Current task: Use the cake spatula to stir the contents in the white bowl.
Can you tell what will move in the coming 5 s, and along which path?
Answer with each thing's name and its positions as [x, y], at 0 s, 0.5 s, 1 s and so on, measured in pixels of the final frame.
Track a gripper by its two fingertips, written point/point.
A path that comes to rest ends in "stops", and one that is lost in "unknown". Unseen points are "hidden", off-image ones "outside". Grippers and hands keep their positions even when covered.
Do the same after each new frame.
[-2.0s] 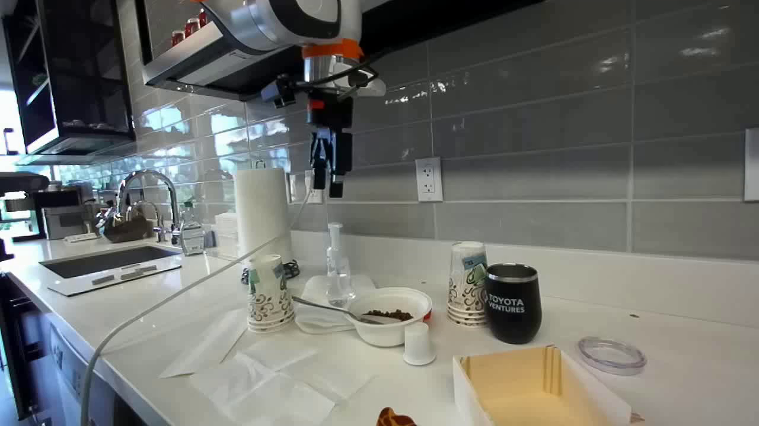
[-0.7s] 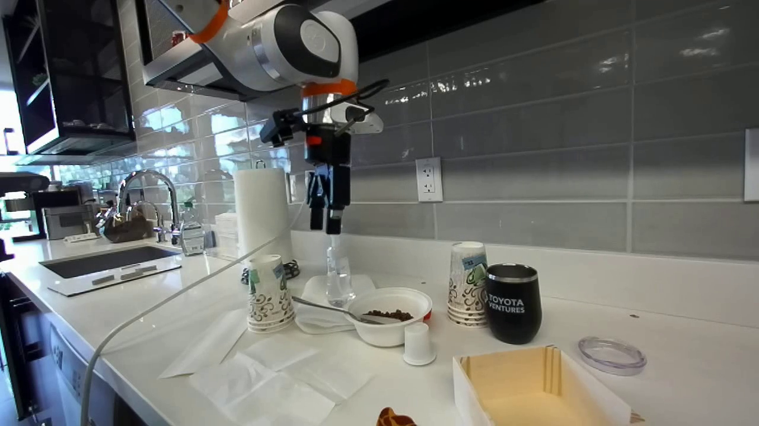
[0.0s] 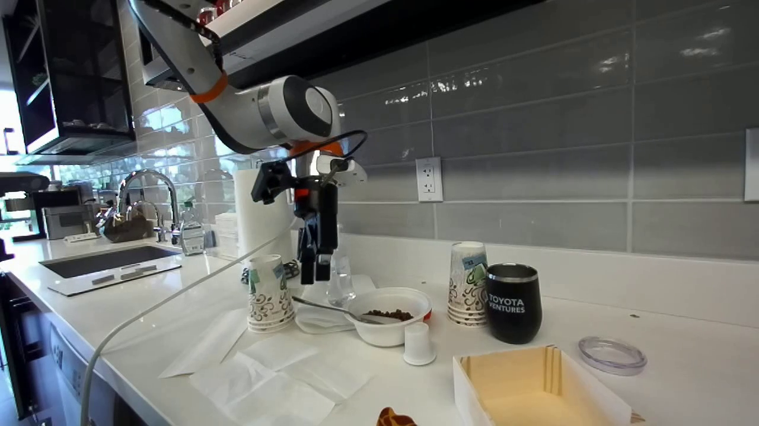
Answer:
metal cake spatula: [356, 314] [356, 314] [357, 313] [359, 312] [361, 299] [363, 285] [365, 271] [359, 283] [351, 292] stops
gripper: [325, 280]/[309, 284] [324, 302]/[308, 308] [323, 314]/[310, 318] [318, 316]/[315, 318] [317, 314]/[317, 315] [323, 301]/[322, 301] [323, 268]/[323, 268] [315, 269]/[315, 268] [311, 282]/[311, 281] [309, 279]/[309, 278] [320, 277]/[320, 276]

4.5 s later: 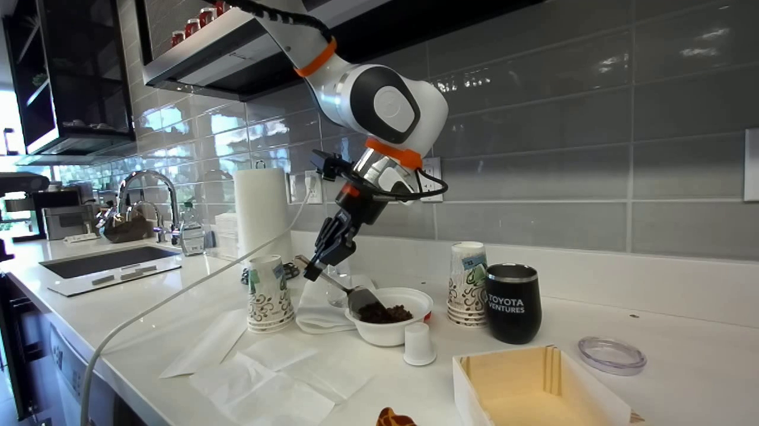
metal cake spatula: [350, 292] [355, 294] [360, 295] [360, 295] [352, 289] [361, 281] [368, 283] [362, 288] [346, 286] [342, 281] [354, 279]
gripper: [309, 279]/[309, 279] [319, 277]/[319, 276] [332, 282]/[332, 282] [321, 286]/[321, 285] [312, 278]/[312, 277] [317, 268]/[317, 267] [332, 273]/[331, 272] [321, 278]/[321, 278] [303, 272]/[303, 271] [299, 267]/[299, 266] [319, 267]/[319, 266]

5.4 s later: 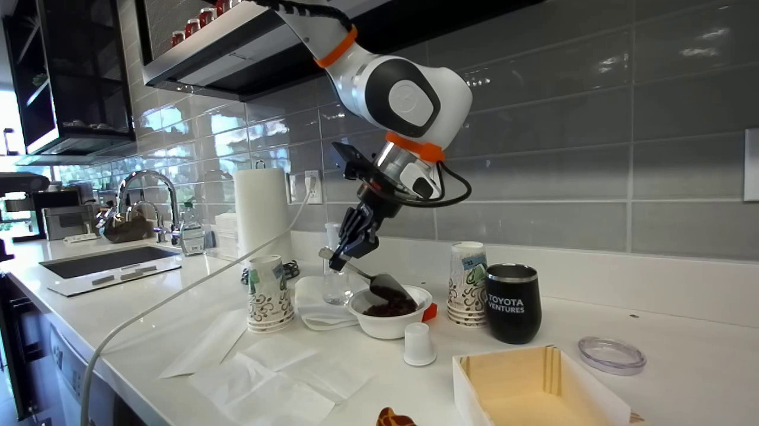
metal cake spatula: [371, 279] [368, 289] [353, 289] [341, 285] [354, 283] [363, 284] [359, 287] [347, 288] [341, 283] [343, 281] [350, 281]
white bowl with brown contents: [389, 311] [389, 311] [388, 311] [383, 311] [384, 311] [386, 311] [384, 311] [378, 310] stops
gripper: [334, 270]/[334, 269] [329, 279]/[328, 278] [318, 277]/[318, 276] [306, 273]/[306, 272] [316, 268]/[316, 267] [331, 273]/[331, 272] [327, 277]/[326, 276] [311, 275]/[311, 274] [309, 273]/[309, 272] [304, 264]/[303, 263] [310, 265]/[310, 264]

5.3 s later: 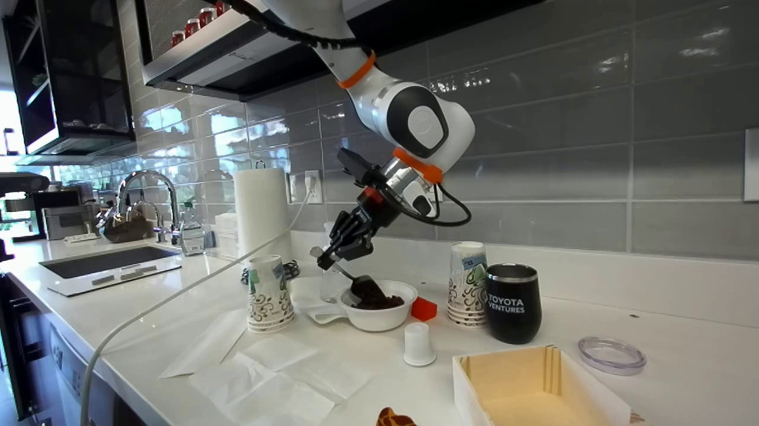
metal cake spatula: [355, 280] [357, 282] [354, 286] [354, 286] [354, 285] [353, 285] [354, 286] [355, 287] [355, 292] [355, 297] [355, 299]
gripper: [322, 268]/[321, 267] [324, 269]/[324, 269] [320, 273]/[320, 272] [312, 271]/[312, 270] [317, 271]/[317, 270] [309, 278]/[309, 278] [313, 280]/[313, 280] [320, 283]/[320, 283] [322, 291]/[322, 291] [319, 291]/[327, 289] [320, 282]/[332, 278]

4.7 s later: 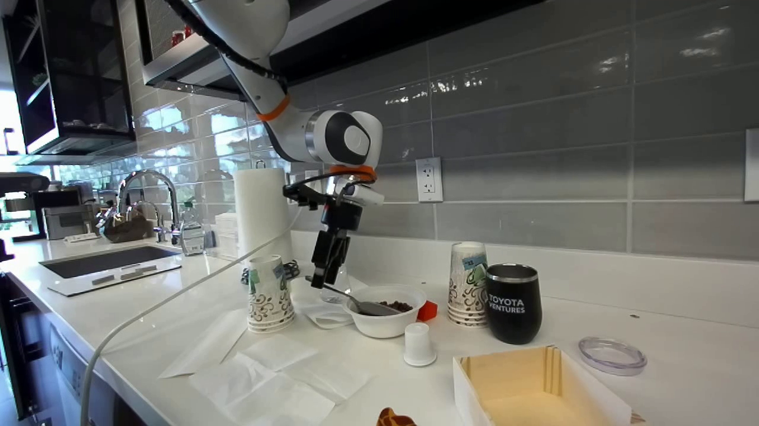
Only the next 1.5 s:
gripper: [319, 288]/[330, 284] [323, 278]/[334, 274] [328, 276]/[334, 266] [323, 278]/[324, 263]

